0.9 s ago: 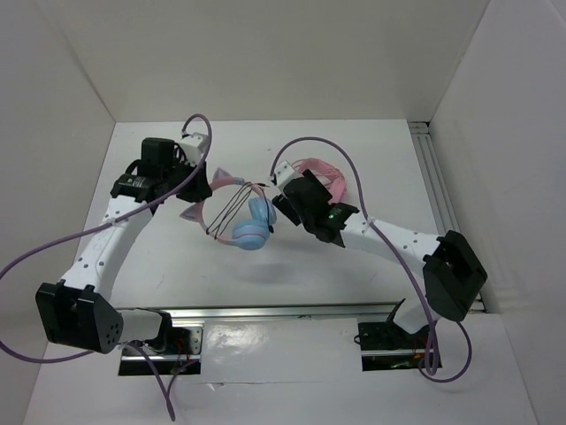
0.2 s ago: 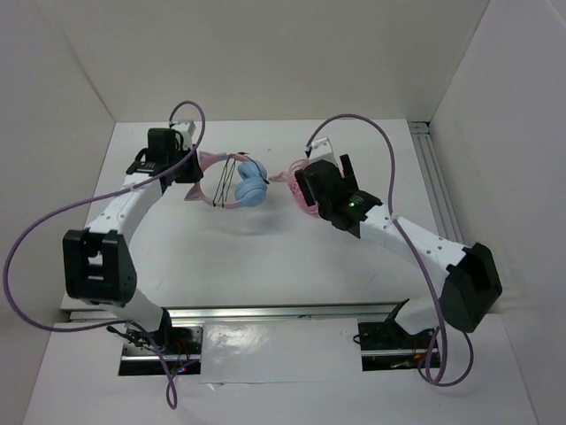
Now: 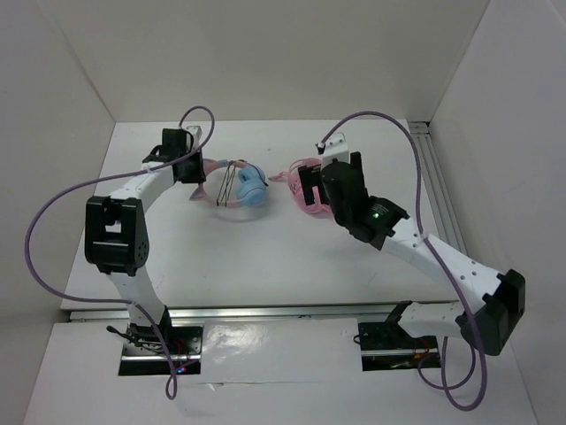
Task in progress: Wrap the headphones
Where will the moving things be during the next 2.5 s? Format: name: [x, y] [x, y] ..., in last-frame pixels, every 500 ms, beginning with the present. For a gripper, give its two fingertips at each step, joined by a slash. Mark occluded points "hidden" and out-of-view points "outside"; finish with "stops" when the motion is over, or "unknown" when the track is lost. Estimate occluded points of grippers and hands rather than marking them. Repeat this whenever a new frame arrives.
robot's left gripper: [201, 179]/[205, 178] [203, 182]/[206, 181] [207, 188]/[219, 187] [199, 179]/[223, 176] [156, 146]/[185, 136] [134, 198]/[166, 193]
robot's right gripper: [311, 182]/[343, 173] [303, 185]/[336, 175] [303, 187]/[335, 177] [302, 189]/[334, 177] [333, 164]/[371, 160] [396, 166]/[435, 167]

